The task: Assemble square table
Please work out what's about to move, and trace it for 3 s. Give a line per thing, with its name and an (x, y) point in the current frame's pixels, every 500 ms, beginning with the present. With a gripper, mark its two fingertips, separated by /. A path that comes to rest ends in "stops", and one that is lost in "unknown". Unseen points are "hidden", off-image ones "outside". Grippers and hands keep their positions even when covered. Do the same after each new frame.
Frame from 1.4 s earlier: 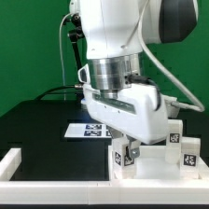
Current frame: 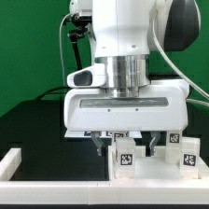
white table leg with tags: (126, 158) (125, 158) (124, 158) (125, 158) (121, 158) stops
gripper: (107, 156)/(144, 157) (112, 157)/(138, 158) (117, 156)/(130, 159) (121, 155)/(125, 160) (123, 155)/(120, 161) (126, 154)/(118, 160) (137, 139)/(122, 150)

